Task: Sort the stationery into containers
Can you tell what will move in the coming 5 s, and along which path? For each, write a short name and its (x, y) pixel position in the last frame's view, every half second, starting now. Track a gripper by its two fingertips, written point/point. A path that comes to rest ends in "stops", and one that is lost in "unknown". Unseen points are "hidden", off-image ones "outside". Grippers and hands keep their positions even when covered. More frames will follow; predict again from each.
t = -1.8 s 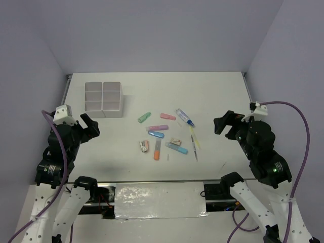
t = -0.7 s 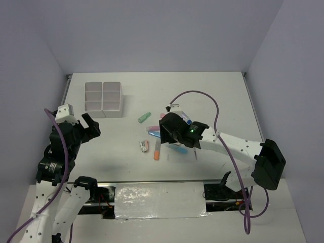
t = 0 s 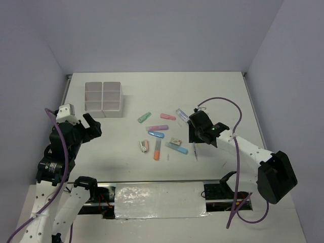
thin blue pen: (194, 148) (194, 148) (194, 148) (195, 136) (198, 126) (206, 130) (208, 132) (208, 133) (208, 133) (207, 133) (194, 136)
robot's left gripper: (81, 128)/(99, 123) (82, 128)/(100, 123) (82, 128)/(100, 123) (82, 128)/(100, 123) (114, 125)/(131, 123) (160, 150)/(174, 152) (161, 150)/(171, 150) (164, 155)/(169, 155) (165, 156)/(169, 156) (167, 157)/(168, 157) (165, 131)/(166, 131)
robot's right gripper: (191, 139)/(199, 139) (192, 145)/(198, 145) (193, 148)/(197, 148) (194, 148)/(195, 148) (198, 126)/(199, 126) (207, 132)/(208, 132) (208, 133)/(209, 133) (207, 134)/(209, 134) (207, 134)/(209, 134) (208, 134)/(209, 134) (192, 135)/(193, 134)

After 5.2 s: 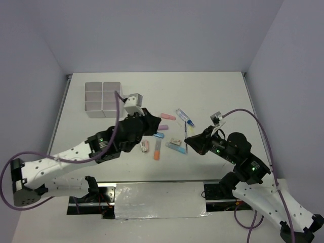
thin blue pen: (186, 138) (162, 148) (160, 145) (161, 140) (161, 139) (161, 137) (161, 135) (160, 133) (158, 130) (158, 130) (159, 135)
robot's left gripper: (159, 119)/(160, 118) (156, 113)/(157, 114) (157, 114)/(158, 114) (158, 115)/(159, 115) (159, 115)/(159, 115) (159, 116)/(160, 116) (158, 116)/(159, 117) (158, 115)/(159, 116) (158, 117)/(160, 119) (161, 123)/(161, 124) (162, 127)/(162, 128)
robot's right gripper: (185, 139)/(185, 138) (160, 150)/(161, 150) (159, 144)/(160, 143) (160, 141)/(161, 141) (160, 140)/(161, 140) (159, 139)/(160, 138) (159, 136)/(160, 136) (160, 132)/(161, 131) (158, 130)/(159, 129) (152, 134)/(159, 127) (154, 133)/(155, 133)

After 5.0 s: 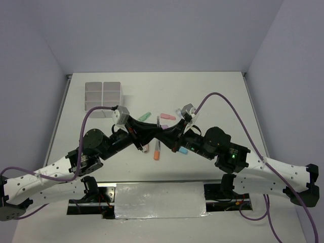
thin blue pen: (159, 135) (158, 136) (156, 137) (155, 137) (155, 136) (153, 127) (153, 130) (154, 134) (148, 128) (129, 102) hidden
clear pen cap: (158, 120) (156, 122) (154, 123) (153, 123) (153, 123) (149, 114) hidden hidden (148, 121) hidden hidden
robot's left gripper: (162, 127)/(162, 128) (157, 122)/(165, 132) (154, 120)/(161, 129) (151, 117)/(158, 124) (156, 120)/(157, 120) (153, 111)/(153, 111) (153, 110)/(153, 110) (153, 116)/(157, 119) (154, 120)/(156, 122) (140, 106)/(142, 106) (110, 71)/(112, 70)
robot's right gripper: (154, 133)/(155, 133) (153, 135)/(154, 134) (152, 136)/(153, 134) (151, 137)/(152, 136) (151, 136)/(152, 135) (148, 124)/(149, 122) (149, 123)/(150, 122) (147, 135)/(148, 133) (147, 132)/(147, 130) (151, 145)/(163, 129) (164, 150)/(176, 136)

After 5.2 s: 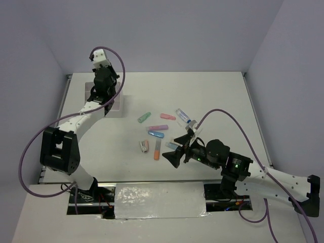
thin yellow pen: hidden (195, 137) hidden (195, 137) (195, 137) (195, 137) (196, 136) (208, 128) (219, 121) (219, 121) (217, 120)
robot's left gripper: (107, 65)/(109, 64) (107, 67)/(109, 67) (104, 74)/(111, 71) (93, 68)/(108, 59) (102, 103)/(117, 97) (103, 117)/(120, 113) (104, 118)/(120, 114) (137, 114)/(154, 110) (167, 116)/(180, 111) (172, 121)/(182, 118) (173, 124)/(181, 121)
robot's right gripper: (162, 153)/(174, 140) (165, 154)/(176, 140) (164, 152)/(176, 139) (178, 122)/(193, 121) (186, 131)/(197, 130) (191, 138)/(197, 137) (193, 138)/(193, 138) (197, 125)/(197, 125) (220, 121)/(220, 121) (218, 121)/(218, 121) (217, 121)/(217, 121)

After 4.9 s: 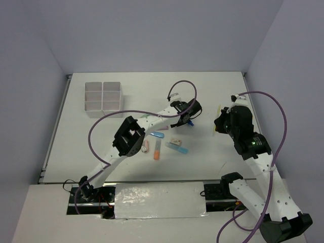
thin yellow pen: (217, 120) (217, 120) (215, 121) (203, 120) (179, 131) (155, 140) (151, 135) (149, 137) (149, 135) (149, 133) (150, 130)
robot's left gripper: (172, 124)/(181, 121) (173, 125)/(180, 123) (174, 125)/(175, 125) (172, 120)/(173, 120) (154, 101)/(155, 101) (145, 108)/(146, 108) (145, 111)/(146, 111) stops
robot's right gripper: (217, 121)/(217, 121) (217, 121)/(217, 121) (215, 121)/(215, 121) (204, 120)/(204, 120) (175, 141)/(175, 141) (154, 138)/(154, 138) (150, 136)/(150, 136) (148, 139)/(148, 139) (149, 136)/(149, 136) (149, 134)/(149, 134) (150, 130)/(150, 130)

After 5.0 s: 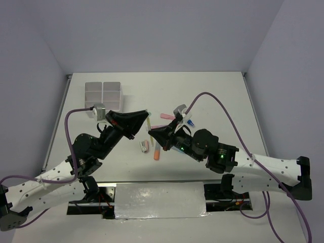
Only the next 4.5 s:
thin yellow pen: (150, 130) (151, 130) (153, 130) (154, 131) (155, 131) (156, 128) (154, 124) (152, 122) (153, 125) (155, 129)
clear pen cap: (147, 112) (148, 113) (150, 115) (152, 116) (153, 115) (152, 114) (150, 110) (147, 109) (150, 110) (153, 112)
robot's left gripper: (146, 112)/(147, 112) (151, 113)/(156, 116) (156, 119)/(157, 120) (159, 120)/(163, 129) (149, 103)/(160, 112) (157, 108)/(158, 109) (154, 104)/(154, 104) (151, 104)/(151, 104) (154, 110)/(155, 110) (156, 113)/(163, 118)
robot's right gripper: (150, 130)/(150, 130) (150, 126)/(150, 126) (147, 130)/(151, 126) (150, 132)/(150, 131) (150, 133)/(151, 131) (151, 132)/(153, 131) (149, 124)/(151, 123) (148, 123)/(150, 122) (150, 131)/(151, 130) (150, 123)/(151, 122)

